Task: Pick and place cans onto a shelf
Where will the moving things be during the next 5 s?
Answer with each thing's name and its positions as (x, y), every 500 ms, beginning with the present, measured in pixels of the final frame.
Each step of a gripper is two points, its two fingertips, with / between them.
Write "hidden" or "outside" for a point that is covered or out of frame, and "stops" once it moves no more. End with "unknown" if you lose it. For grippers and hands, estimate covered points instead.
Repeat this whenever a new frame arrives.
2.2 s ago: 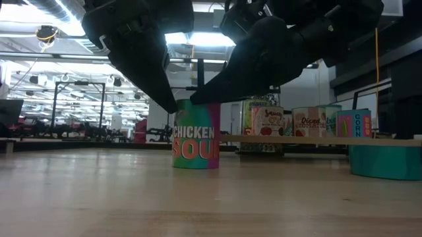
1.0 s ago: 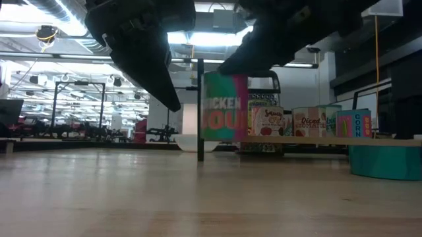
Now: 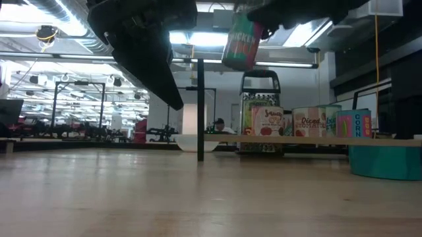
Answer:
chicken soup can: (243, 40) (236, 67) (229, 94) (224, 115) stops
robot's right gripper: (247, 20)/(247, 20) (231, 59)/(231, 60) (224, 86)/(224, 86) (221, 97)/(221, 98) (222, 99)/(222, 99) (223, 100)/(223, 100) (223, 99)/(222, 100) (224, 84)/(224, 85) (260, 32)/(257, 35) (356, 26)/(348, 33) (421, 59)/(407, 65)

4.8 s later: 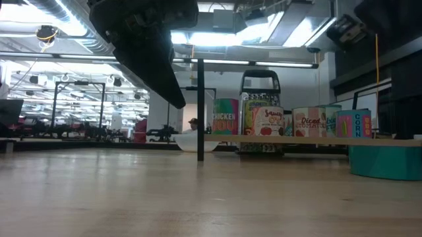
teal tuna can: (388, 162) (388, 162) (388, 162) (388, 162) (388, 162) (391, 163) (374, 160) (339, 149) (346, 157) stops
robot's right gripper: (407, 31)/(394, 39) outside/(415, 104) outside/(412, 130) outside/(411, 132) outside/(409, 130) outside/(413, 163) (394, 159)/(393, 159) (331, 140)/(331, 141) (337, 143)/(337, 147) (351, 143)/(345, 146) (366, 138)/(353, 139)

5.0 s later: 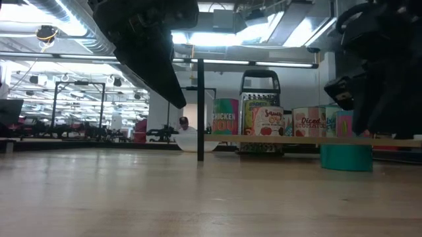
teal tuna can: (346, 157) (346, 157) (346, 157) (348, 157) (349, 156) (337, 128) (286, 73) (246, 72) (233, 113) (232, 124) (234, 126)
robot's left gripper: (184, 107)/(184, 107) (184, 107)/(184, 107) (184, 107)/(184, 107) (184, 107)/(184, 107) (185, 106)/(185, 106) (251, 32)/(251, 32) outside outside outside outside outside
robot's right gripper: (366, 138)/(353, 139) (388, 145)/(373, 143) (375, 145)/(361, 142) (375, 155)/(362, 152) (365, 160)/(362, 158) (355, 128)/(354, 128) (295, 55)/(294, 55) (244, 57)/(244, 57) (226, 108)/(226, 108) (226, 122)/(226, 122) (227, 123)/(227, 124)

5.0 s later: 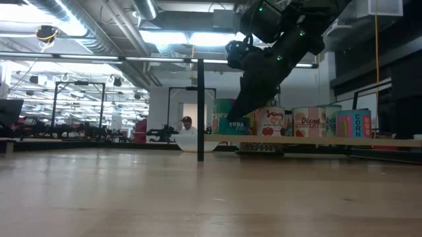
robot's left gripper: outside outside outside outside outside outside outside outside outside outside (111, 22)/(111, 22)
robot's right gripper: (227, 123)/(227, 124) (226, 123)/(227, 124) (227, 121)/(228, 123) (244, 53)/(244, 59) (302, 7)/(299, 16) (345, 7)/(339, 16) (366, 10)/(357, 21) outside/(358, 10) stops

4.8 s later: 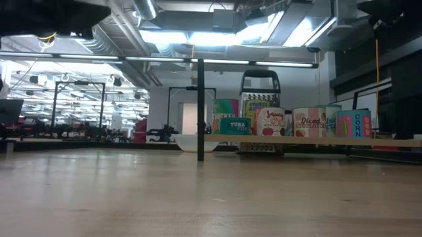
robot's left gripper: (110, 9)/(110, 9) (111, 30)/(111, 30) (116, 41)/(116, 41) (116, 43)/(116, 43) (116, 43)/(116, 43) (116, 47)/(116, 47) (115, 47)/(115, 47) (115, 46)/(115, 46) (114, 57)/(114, 57) (113, 74)/(113, 74) (113, 74)/(113, 74)
robot's right gripper: outside/(358, 10) outside/(358, 8) outside (340, 6)/(332, 15) (336, 19)/(329, 27) (334, 29)/(327, 36) (332, 31)/(327, 37) (330, 51)/(325, 57) (328, 64)/(325, 69) stops

